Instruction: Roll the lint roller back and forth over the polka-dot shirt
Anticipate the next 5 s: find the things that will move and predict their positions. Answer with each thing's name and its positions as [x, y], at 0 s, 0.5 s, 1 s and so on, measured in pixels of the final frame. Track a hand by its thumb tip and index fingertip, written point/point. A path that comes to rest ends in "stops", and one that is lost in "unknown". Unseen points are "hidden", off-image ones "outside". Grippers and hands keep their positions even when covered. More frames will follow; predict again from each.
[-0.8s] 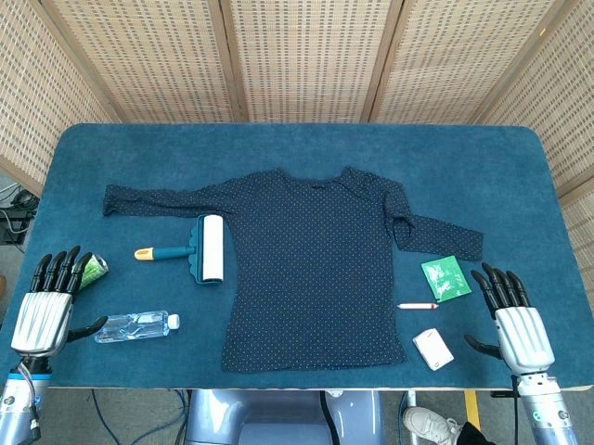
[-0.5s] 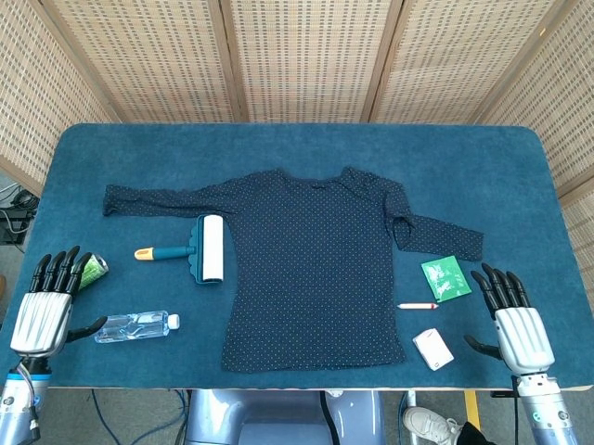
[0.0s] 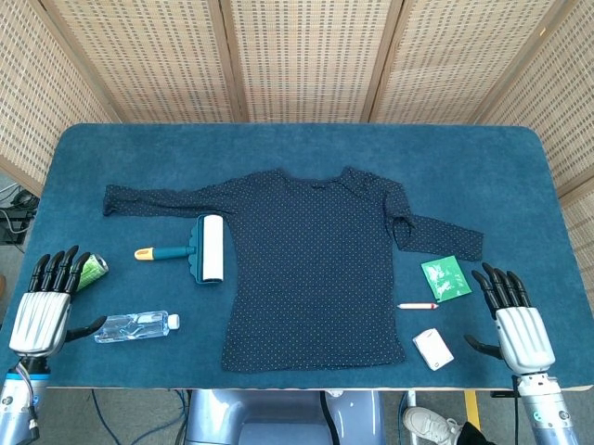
teal lint roller: [195, 250] [195, 250] [195, 250] [195, 250] [195, 250] [195, 250] [197, 247] [209, 241] [230, 238] [240, 241] [256, 241]
left robot hand: [106, 317]/[89, 253] [110, 309]/[94, 243] [127, 281]/[124, 236] [140, 272]/[140, 236] [152, 265]/[154, 236] [159, 264]/[160, 240] [163, 261]/[163, 240] [173, 254]/[174, 234] [192, 248]/[195, 229] [203, 251]/[208, 232] [219, 248]/[224, 230]
right robot hand: [465, 337]/[472, 271] [468, 334]/[477, 269] [468, 333]/[477, 268] [470, 331]/[480, 266] [473, 330]/[482, 265] [474, 329]/[483, 265] [474, 328]/[484, 264] [477, 327]/[487, 263] [482, 324]/[495, 260] stops

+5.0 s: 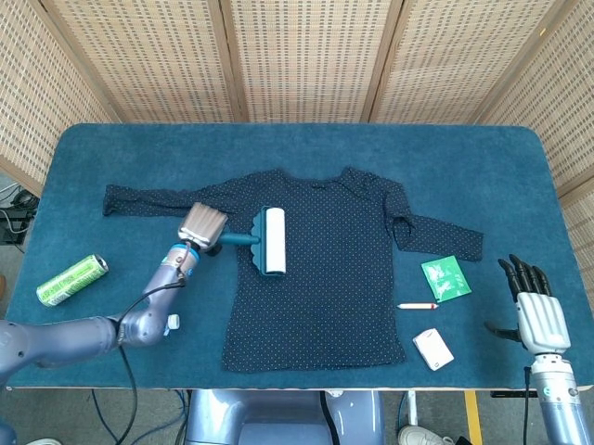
teal lint roller: [256, 241] [292, 247] [289, 247] [257, 243] [254, 241] [284, 243] [298, 244] [264, 238] [225, 238] [214, 240] [211, 242]
left robot hand: [219, 248]/[224, 230] [258, 254]/[264, 236] [255, 254]/[261, 235] [221, 251]/[227, 231] [217, 251]/[222, 231] [248, 253]/[256, 234] [266, 254]/[272, 235] [228, 250]/[234, 230] [188, 251]/[192, 230] [175, 253]/[180, 222] [155, 260]/[156, 210]
right robot hand: [485, 323]/[498, 260] [489, 322]/[504, 258] [488, 323]/[503, 259] [483, 324]/[496, 260] [483, 325]/[495, 261] [485, 323]/[499, 259] [486, 323]/[500, 259] [480, 325]/[493, 262] [474, 329]/[484, 266] stops

